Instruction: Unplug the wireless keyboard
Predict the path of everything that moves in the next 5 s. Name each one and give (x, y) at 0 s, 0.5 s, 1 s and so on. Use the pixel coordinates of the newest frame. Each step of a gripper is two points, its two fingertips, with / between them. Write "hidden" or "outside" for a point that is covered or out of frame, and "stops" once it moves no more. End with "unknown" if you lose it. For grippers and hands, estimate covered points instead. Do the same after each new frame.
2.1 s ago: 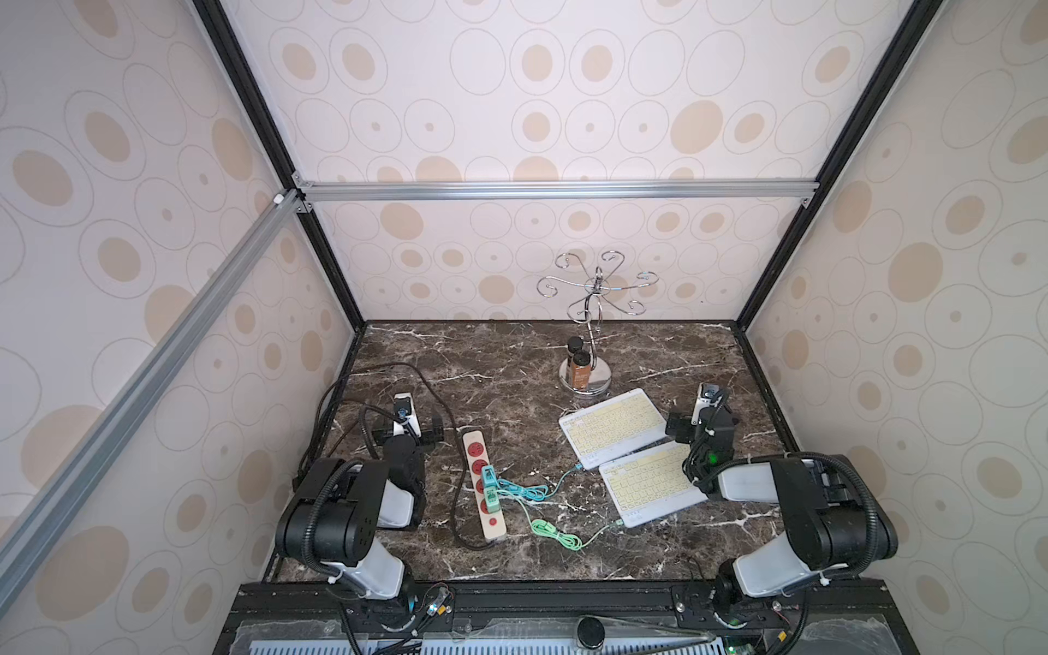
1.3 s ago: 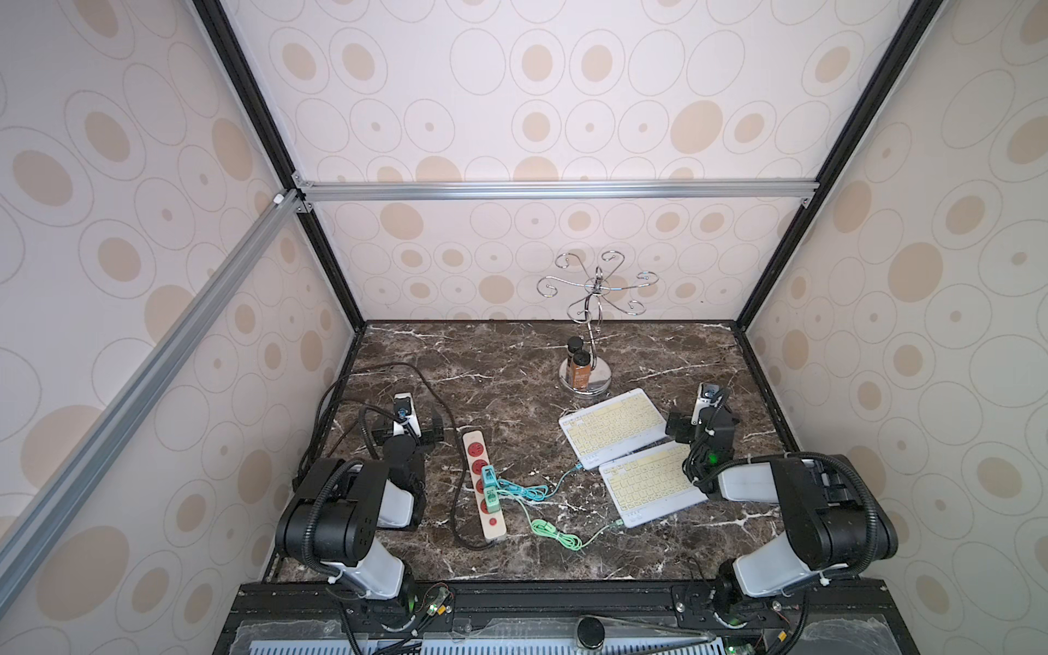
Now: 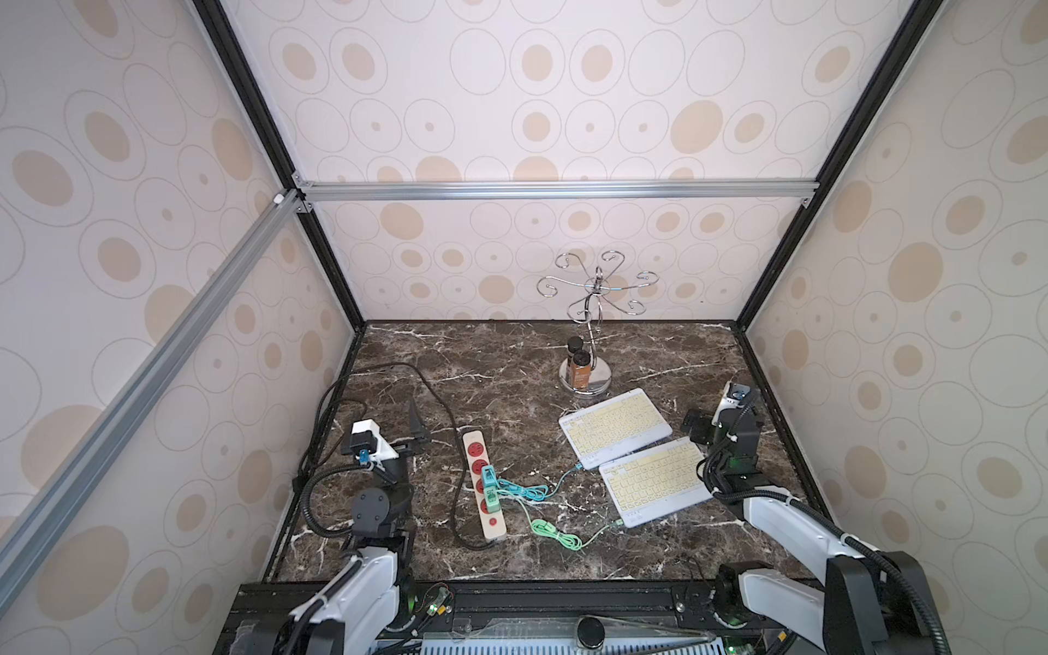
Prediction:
left gripper: (364, 403)/(411, 398) (387, 404)/(434, 403) (403, 393)/(441, 383) (429, 386)/(465, 379) (489, 405)/(521, 401) (540, 437)/(563, 441) (573, 467)/(588, 485) (580, 487)/(594, 507) (593, 499)/(604, 519) (598, 506)/(607, 524) (602, 521)/(607, 538)

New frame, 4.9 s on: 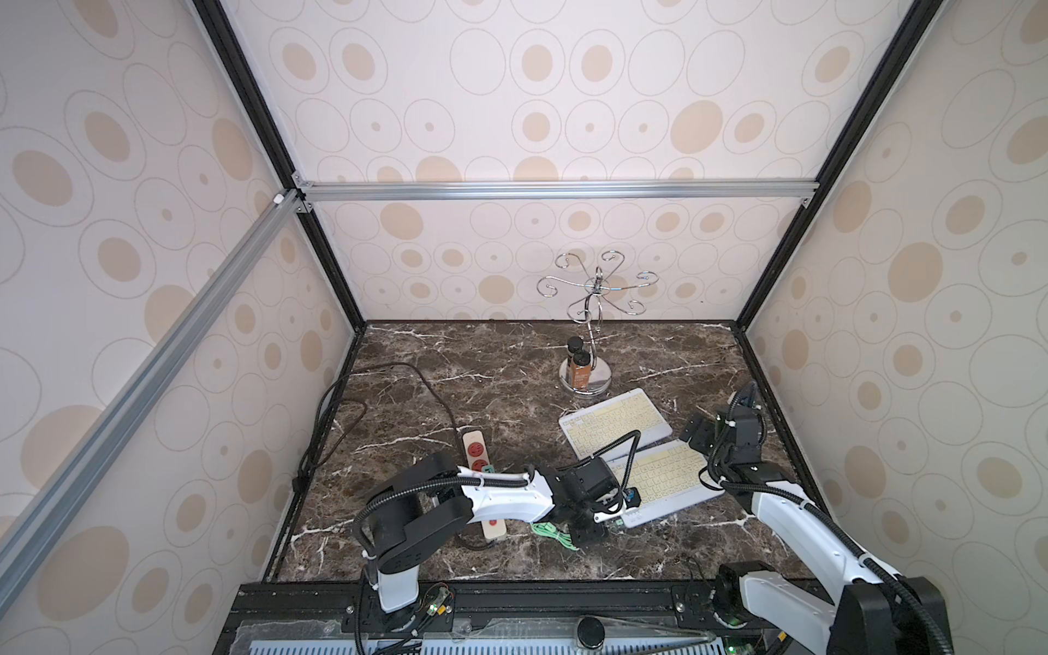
right gripper: (689, 418)/(732, 414) (689, 418)/(732, 414) (689, 418)/(732, 414) (692, 416)/(734, 415) (685, 430)/(722, 436) (663, 456)/(693, 477) (643, 478)/(666, 511) (632, 483)/(653, 516) (627, 482)/(650, 512) (628, 496)/(648, 517) (629, 492)/(645, 517)

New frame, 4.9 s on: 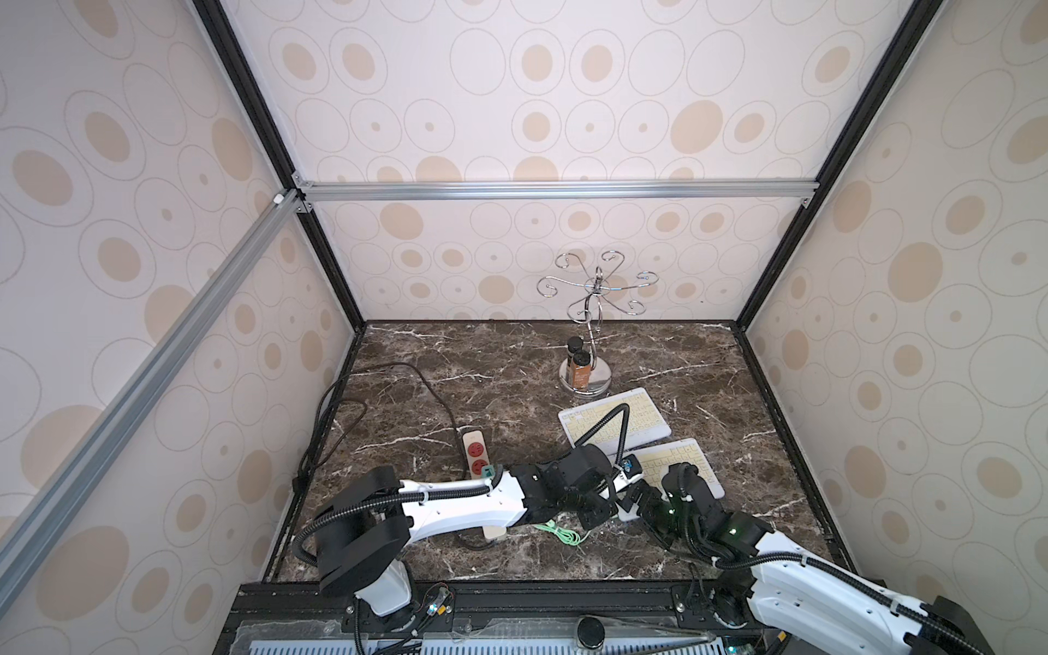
left gripper: (608, 503)/(616, 517) (597, 512)/(603, 528) (568, 485)/(580, 500) (572, 511)/(573, 528) (581, 520)/(579, 538) (589, 522)/(587, 539) (598, 524)/(594, 540) (608, 524)/(604, 540) (608, 524)/(604, 540) (603, 522)/(601, 539) (615, 508)/(620, 524)
right gripper: (630, 493)/(645, 517) (625, 490)/(642, 513) (637, 484)/(655, 511) (638, 486)/(657, 512) (638, 480)/(658, 506) (639, 473)/(659, 499) (640, 465)/(660, 491) (652, 465)/(668, 493) (665, 468)/(681, 496) (683, 473)/(696, 499) (668, 485)/(682, 505)

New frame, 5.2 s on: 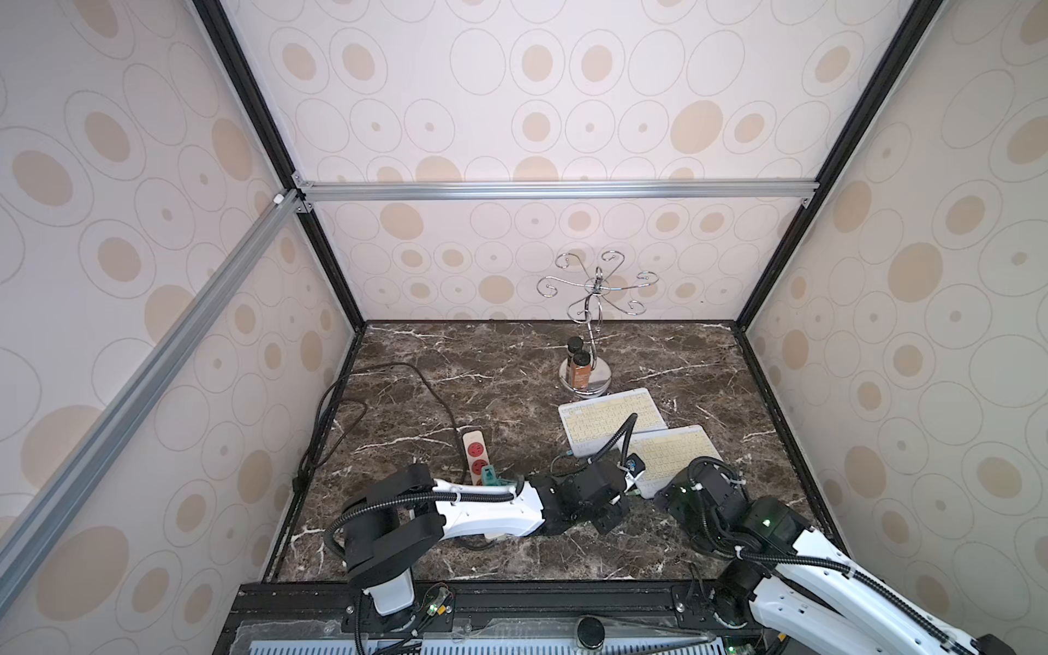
white keyboard with yellow keys: (668, 462) (662, 459) (657, 455) (653, 454) (653, 455) (652, 456) (653, 454) (657, 440) (664, 420) (653, 411) (634, 413)
right gripper: (661, 490)/(676, 508) (655, 485)/(670, 503) (649, 480)/(664, 498) (647, 475)/(660, 494) (651, 471)/(662, 492) (655, 467)/(663, 490) (658, 467)/(664, 490) (662, 458)/(666, 483) (668, 442)/(668, 472) (657, 438)/(657, 470) (638, 442)/(638, 476)

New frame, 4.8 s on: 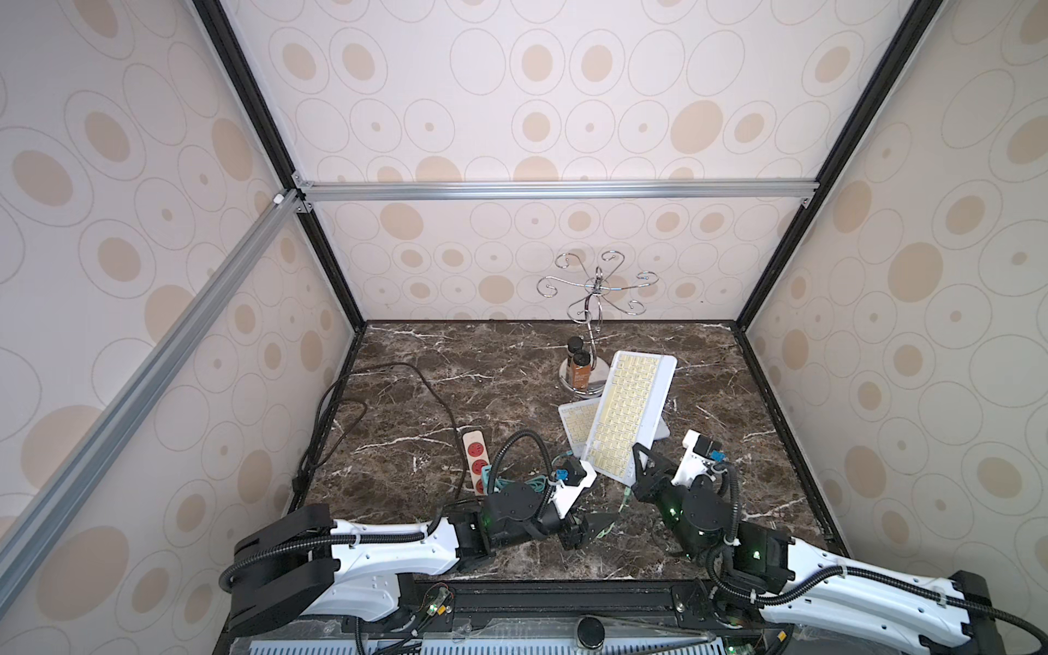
white keyboard with yellow keys: (630, 416) (639, 408) (652, 407) (657, 407) (657, 409) (657, 412) (659, 414) (660, 417) stops
left gripper: (604, 508)/(621, 516) (614, 503)/(630, 513) (628, 488)/(641, 494) stops
right gripper: (635, 445)/(637, 478) (642, 437)/(639, 472) (652, 436)/(649, 470) (656, 436)/(653, 471) (654, 438)/(652, 472) (654, 439)/(652, 473) (656, 441)/(653, 474) (657, 443)/(653, 476) (655, 444)/(652, 477) stops

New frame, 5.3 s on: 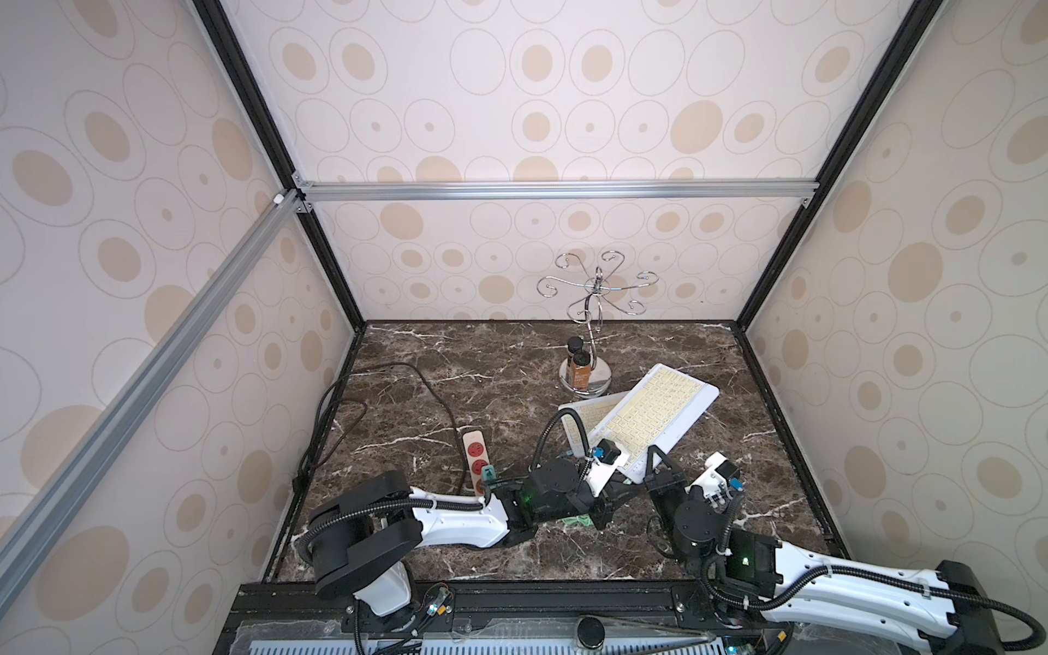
white keyboard with yellow keys: (655, 422) (657, 427) (657, 432) (658, 432) (676, 439) (691, 450) (670, 463) (652, 457) (661, 463) stops
left gripper: (632, 485)/(640, 490) (634, 488)/(642, 493) (635, 490)/(644, 495) (635, 490)/(644, 495) (627, 491)/(636, 496) (616, 493)/(624, 499) (605, 490)/(613, 497) stops
right gripper: (650, 447)/(649, 478) (653, 450)/(652, 481) (655, 454)/(653, 483) (655, 454)/(653, 483) (667, 459)/(661, 485) (681, 470)/(670, 493) (662, 482)/(651, 503) (634, 478)/(626, 499) (648, 482)/(638, 503) (662, 486)/(651, 507) (650, 481)/(640, 503)

